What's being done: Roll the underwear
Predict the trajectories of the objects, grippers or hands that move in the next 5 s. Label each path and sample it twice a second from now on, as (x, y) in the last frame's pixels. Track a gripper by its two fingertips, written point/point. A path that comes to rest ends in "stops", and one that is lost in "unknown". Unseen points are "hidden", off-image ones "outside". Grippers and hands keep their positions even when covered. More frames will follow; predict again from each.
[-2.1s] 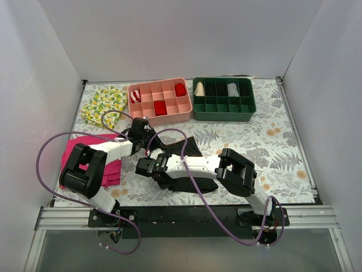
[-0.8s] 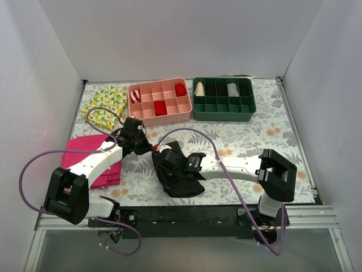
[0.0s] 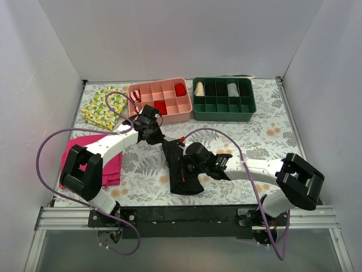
black pinstriped underwear: (181, 169) (174, 172) (169, 172) (172, 170) (175, 170) stops
robot's left gripper: (161, 141)/(162, 140) (148, 147)/(150, 146) (143, 148)/(145, 147) (157, 139)/(159, 138) (170, 141)/(172, 141) (173, 142)/(176, 141) (174, 136)/(182, 134) (167, 135)/(176, 132) (163, 160)/(165, 159) (165, 162)/(166, 161) (165, 155)/(166, 154)
robot's right gripper: (174, 180)/(174, 180) (162, 182)/(162, 182) (158, 185)/(158, 185) (170, 178)/(170, 178) (179, 183)/(179, 183) (179, 183)/(179, 183) (181, 180)/(186, 181) (192, 160)/(192, 160) (174, 146)/(174, 146) (177, 145)/(177, 145) (177, 146)/(177, 146)

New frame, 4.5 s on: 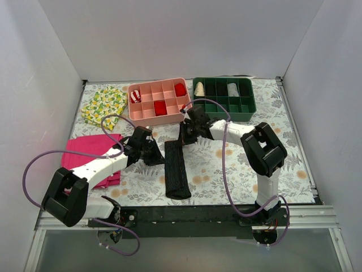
robot's left gripper: (165, 162)/(166, 161) (164, 158)/(166, 158) (167, 144)/(168, 143) (168, 143)/(169, 143) (168, 144)/(169, 143) (169, 139)/(170, 138) (164, 155)/(165, 155) (168, 165)/(169, 165) (170, 176)/(171, 176) (169, 185)/(170, 184) (170, 175)/(172, 175)
robot's right gripper: (177, 145)/(177, 145) (178, 146)/(178, 146) (179, 143)/(179, 143) (177, 152)/(177, 152) (179, 157)/(179, 157) (178, 153)/(178, 153) (180, 181)/(180, 181) stops

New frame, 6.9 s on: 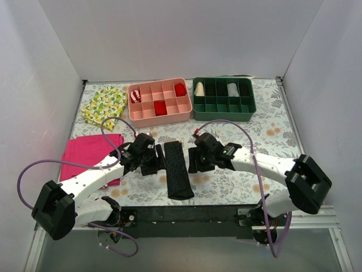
black pinstriped underwear: (178, 171) (178, 171) (178, 171) (180, 168) (184, 166) (187, 163) (190, 160) stops
robot's left gripper: (157, 172)/(169, 167) (158, 183)/(170, 179) (168, 188)/(179, 183) (186, 188)/(197, 185) (205, 176)/(218, 174) (186, 149)/(200, 147) (191, 139)/(203, 140) (183, 140)/(196, 140) (175, 149)/(188, 149) (168, 157)/(181, 156) (167, 166)/(180, 164)
robot's right gripper: (189, 171)/(199, 169) (192, 155)/(203, 154) (197, 153)/(209, 152) (205, 148)/(215, 147) (222, 139)/(234, 140) (218, 168)/(229, 170) (199, 182)/(209, 182) (196, 181)/(208, 182) (196, 178)/(208, 178) (204, 170)/(216, 171) (207, 161)/(220, 161)

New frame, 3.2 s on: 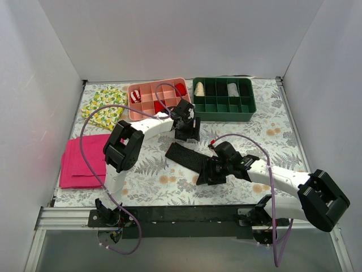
robot's left gripper: (187, 140)/(199, 140) (179, 144)/(192, 145) (172, 152)/(185, 153) (167, 159)/(180, 158) (166, 170)/(178, 167) (173, 160)/(186, 158) (172, 169)/(184, 166) (172, 181)/(184, 176) (176, 185)/(188, 180) (169, 176)/(183, 170) (174, 178)/(187, 174)
robot's right gripper: (197, 183)/(207, 183) (196, 179)/(207, 180) (199, 174)/(211, 176) (206, 166)/(218, 168) (209, 157)/(222, 157) (208, 159)/(220, 162) (203, 154)/(215, 157) (195, 144)/(206, 146) (192, 143)/(202, 144) (205, 144)/(217, 144) (209, 165)/(220, 166)

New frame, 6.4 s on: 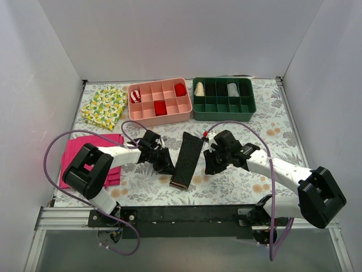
robot's right gripper: (205, 172)/(208, 171) (204, 174)/(207, 172) (199, 181)/(205, 173) (189, 191)/(193, 178) (185, 190)/(187, 177) (184, 185)/(186, 178) (180, 191)/(181, 185) (184, 192)/(188, 177) (187, 192)/(189, 178) (182, 186)/(183, 180) (181, 187)/(182, 184)

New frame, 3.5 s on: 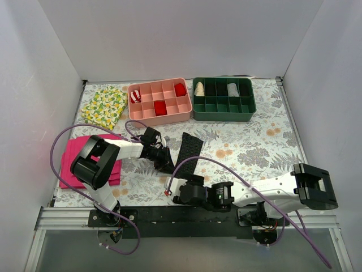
black pinstriped underwear: (187, 160) (187, 160) (187, 160) (187, 161) (188, 162) (187, 166) stops
robot's left gripper: (175, 173)/(176, 173) (175, 173)/(176, 173) (175, 173)/(176, 173) (174, 173)/(175, 173) (164, 168)/(170, 165) (161, 170)/(167, 167) (163, 174)/(171, 169) (162, 187)/(170, 180) (164, 186)/(172, 176) (167, 185)/(173, 178) (171, 186)/(173, 183)
robot's right gripper: (184, 192)/(188, 177) (187, 192)/(189, 178) (182, 186)/(183, 180) (181, 187)/(182, 184) (179, 189)/(180, 186) (179, 191)/(180, 189) (178, 193)/(179, 192) (180, 188)/(180, 187) (178, 192)/(178, 190) (176, 192)/(177, 191) (176, 197)/(179, 190)

